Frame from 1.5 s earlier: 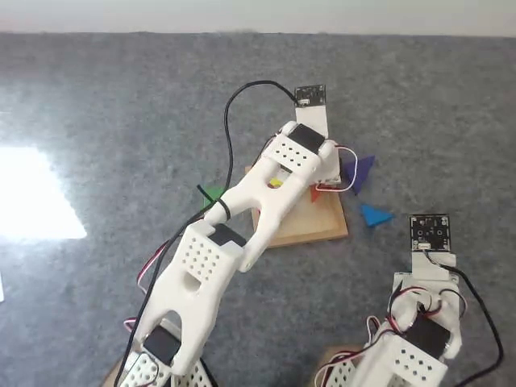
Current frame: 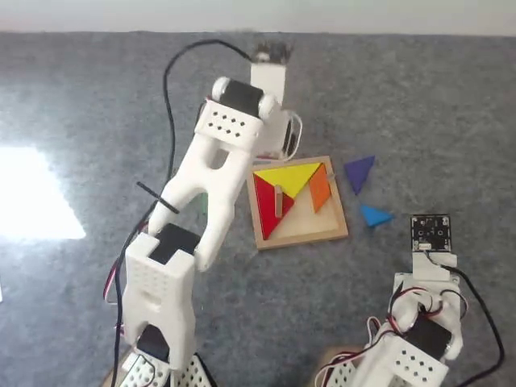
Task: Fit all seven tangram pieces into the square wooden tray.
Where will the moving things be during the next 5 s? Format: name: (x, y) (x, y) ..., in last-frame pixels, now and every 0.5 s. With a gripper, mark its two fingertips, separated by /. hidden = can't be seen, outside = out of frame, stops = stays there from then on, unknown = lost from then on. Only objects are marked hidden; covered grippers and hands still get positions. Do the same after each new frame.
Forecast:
small brown triangle: (278, 202) (281, 202) (281, 202) (281, 202) (281, 202) (281, 202) (278, 201) (271, 196) (269, 194) (275, 199) (285, 207)
left gripper: (257, 160)/(268, 161) (261, 189)/(272, 191) (260, 179)/(271, 182) (267, 189)/(278, 193) (267, 189)/(278, 193) (261, 185)/(272, 188) (265, 195)/(276, 198) (260, 188)/(270, 191) (253, 183)/(263, 186) (258, 187)/(268, 190) (267, 193)/(278, 197)

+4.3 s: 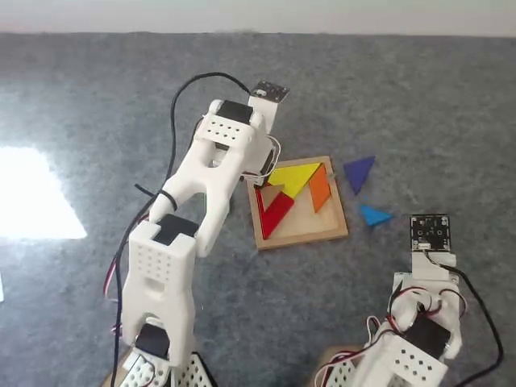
small brown triangle: (269, 194) (285, 207) (285, 207) hidden hidden (299, 210) (299, 211) (299, 213) (299, 214) hidden hidden
left gripper: (249, 181)/(260, 185) (270, 194)/(281, 198) (263, 190)/(273, 194) (285, 214)/(295, 219) (290, 209)/(301, 214) (302, 194)/(312, 199) (238, 196)/(249, 200) (174, 197)/(187, 200) (147, 254)/(160, 256) (120, 261)/(133, 260) (116, 262)/(129, 261)
right gripper: (406, 292)/(418, 292) (406, 292)/(418, 292) (406, 292)/(418, 292) (406, 292)/(418, 292) (406, 292)/(418, 292) (406, 292)/(418, 292) (396, 287)/(409, 286) (387, 283)/(400, 280) (332, 251)/(343, 244) (307, 239)/(316, 232) (300, 225)/(309, 218)

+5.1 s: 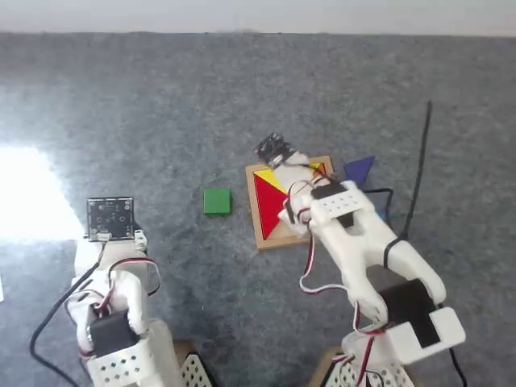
right gripper: (299, 222)/(309, 215) (285, 223)/(295, 216) (277, 228)/(286, 221) (284, 230)/(294, 222) (294, 216)/(304, 209) (319, 211)/(330, 204) (364, 212)/(375, 207) (362, 223)/(373, 219) (296, 213)/(310, 205) (223, 212)/(251, 198) (200, 213)/(230, 200)

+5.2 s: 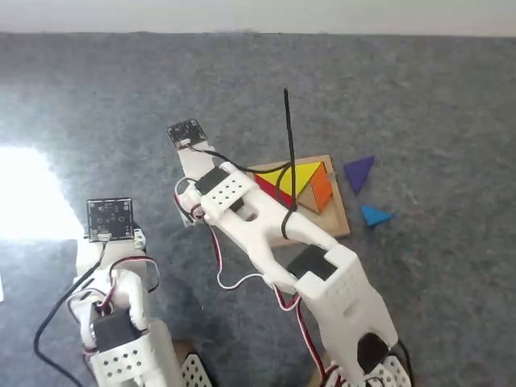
right gripper: (198, 214)/(228, 202) (207, 207)/(231, 198) (206, 198)/(230, 185) (272, 205)/(291, 187) (283, 216)/(300, 198) (292, 226)/(308, 206) (290, 219)/(308, 198) (326, 212)/(348, 196) (364, 206)/(391, 196) (349, 180)/(379, 180) (339, 172)/(369, 178)

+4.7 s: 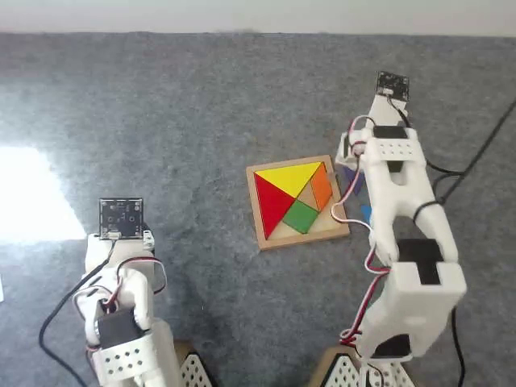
purple triangle: (359, 173) (359, 173) (359, 173) (359, 173) (361, 176) (363, 177) (364, 177) (365, 177) (370, 180) (377, 184) (381, 179)
right gripper: (343, 169)/(374, 174) (336, 173)/(366, 181) (334, 170)/(363, 184) (337, 167)/(366, 184) (344, 165)/(370, 184) (346, 166)/(371, 185) (345, 169)/(372, 184) (344, 171)/(373, 184) (351, 173)/(378, 186) (360, 175)/(385, 190) (369, 166)/(391, 181)

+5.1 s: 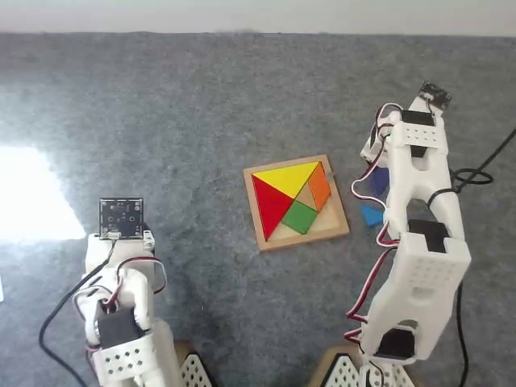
purple triangle: (382, 177) (380, 174) (379, 173) (381, 173) (384, 173) (364, 160) hidden (306, 207) (324, 215) (324, 219) (326, 219)
right gripper: (371, 164)/(392, 179) (366, 160)/(389, 177) (363, 161)/(386, 177) (369, 164)/(388, 177) (372, 165)/(390, 177) (353, 155)/(374, 160) (310, 201)/(319, 181) (314, 217)/(305, 197) (330, 222)/(315, 205) (331, 224)/(313, 205) (326, 214)/(311, 191)

